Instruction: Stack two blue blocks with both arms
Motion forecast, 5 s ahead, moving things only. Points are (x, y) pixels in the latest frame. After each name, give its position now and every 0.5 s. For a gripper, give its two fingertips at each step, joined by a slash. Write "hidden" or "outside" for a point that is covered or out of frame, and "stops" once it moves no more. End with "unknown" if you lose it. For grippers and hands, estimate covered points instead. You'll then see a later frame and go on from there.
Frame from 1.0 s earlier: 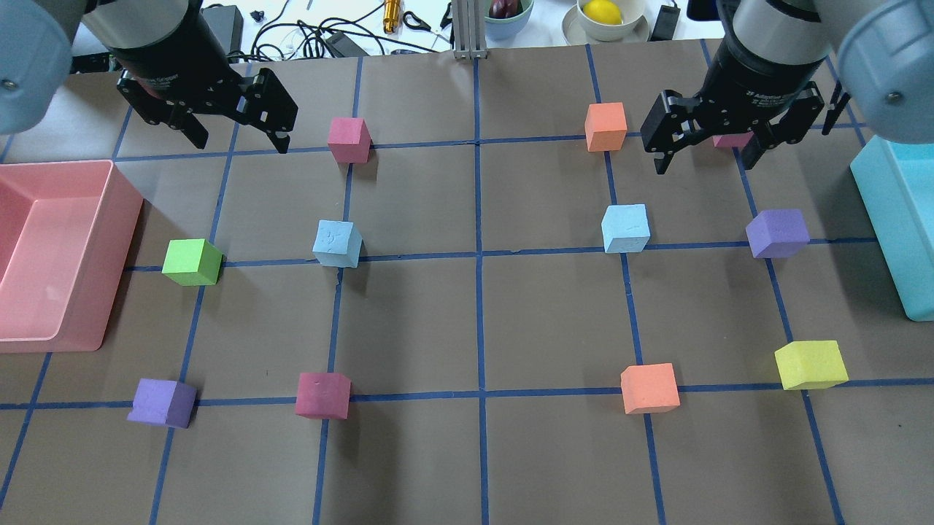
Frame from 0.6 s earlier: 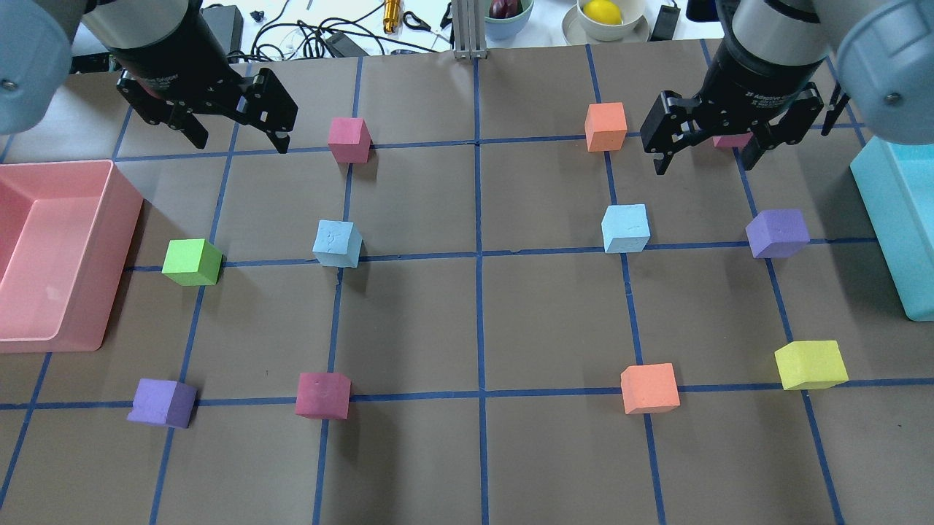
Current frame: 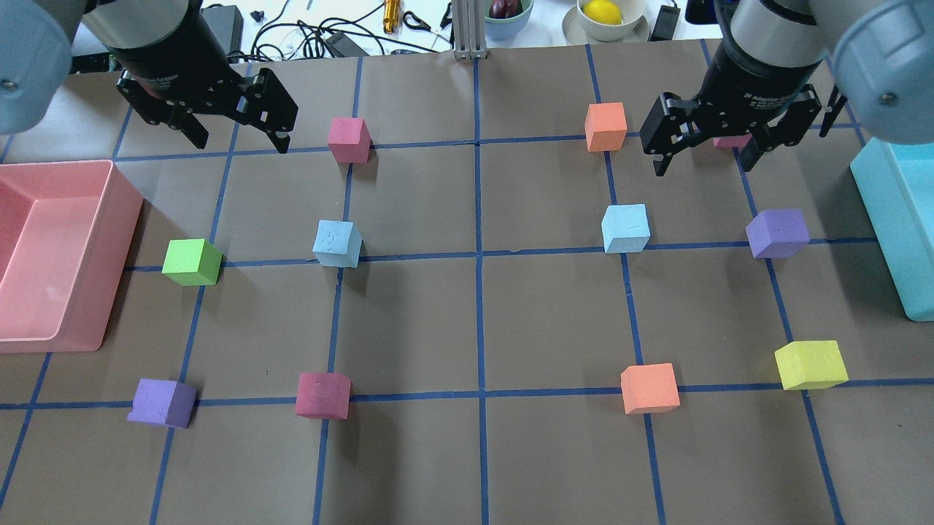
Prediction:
light blue block: (625, 227) (625, 227) (625, 227) (625, 227) (625, 227) (614, 216) (579, 182) (545, 147) (502, 149) (483, 160) (480, 162)
robot's left gripper: (210, 144)/(284, 148) (211, 149)/(285, 153) (247, 181)/(311, 185) (284, 227)/(338, 231) (301, 239)/(351, 242) (307, 244)/(356, 247) (309, 245)/(358, 247) (310, 246)/(359, 247) (312, 247)/(359, 248) (323, 247)/(351, 248) (322, 236)/(348, 237)
robot's right gripper: (660, 168)/(739, 165) (653, 176)/(729, 173) (636, 180)/(700, 178) (614, 194)/(670, 192) (605, 221)/(656, 220) (607, 230)/(645, 229) (604, 191)/(635, 191) (535, 143)/(567, 147) (484, 146)/(513, 150) (471, 156)/(500, 160) (468, 162)/(497, 165)

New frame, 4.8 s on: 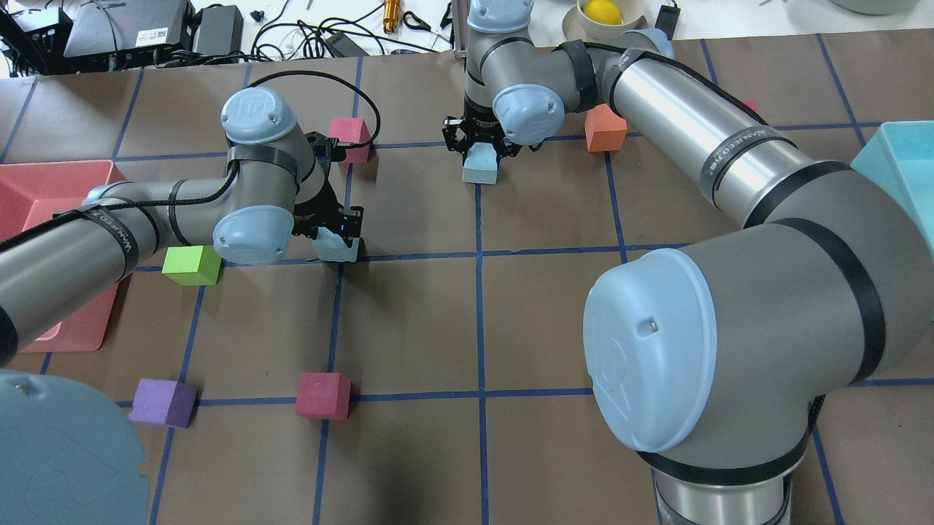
light blue block: (337, 241) (336, 217) (348, 181) (365, 164) (436, 135) (473, 137) (477, 143) stops
robot's left gripper: (323, 243)/(349, 243) (321, 221)/(347, 221) (333, 184)/(360, 183) (367, 157)/(395, 154) (426, 134)/(453, 131) (459, 140)/(485, 136) (463, 147)/(490, 144) (464, 154)/(490, 151) (453, 151)/(501, 145) (434, 133)/(486, 126) (329, 125)/(389, 124)
robot's right gripper: (469, 160)/(497, 163) (460, 157)/(504, 162) (472, 127)/(522, 133) (551, 102)/(608, 109) (612, 153)/(681, 159) (629, 169)/(704, 176) (635, 170)/(711, 173) (640, 169)/(717, 171) (645, 181)/(724, 185) (653, 183)/(733, 188) (655, 182)/(736, 188)

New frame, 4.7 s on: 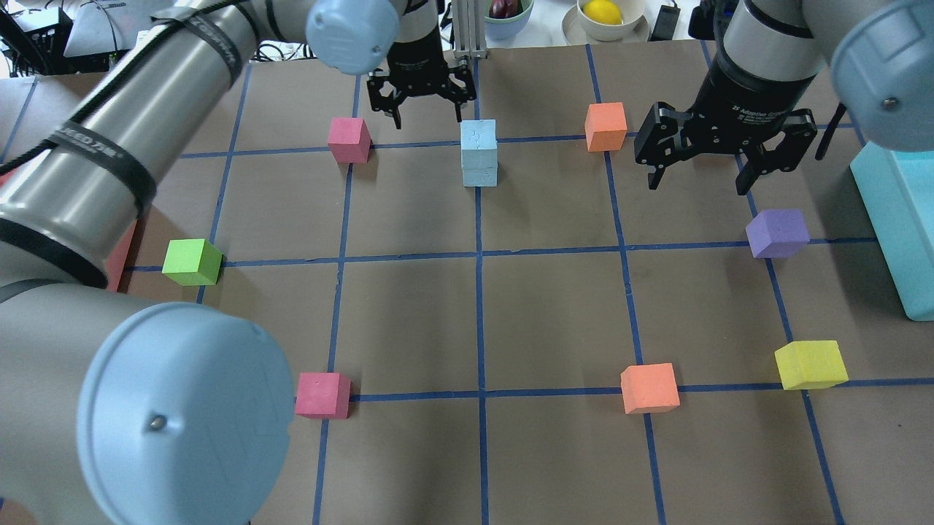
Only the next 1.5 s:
robot's left gripper: (402, 127)/(457, 120) (293, 133)/(356, 136) (248, 150)/(318, 159) (230, 144)/(303, 152)

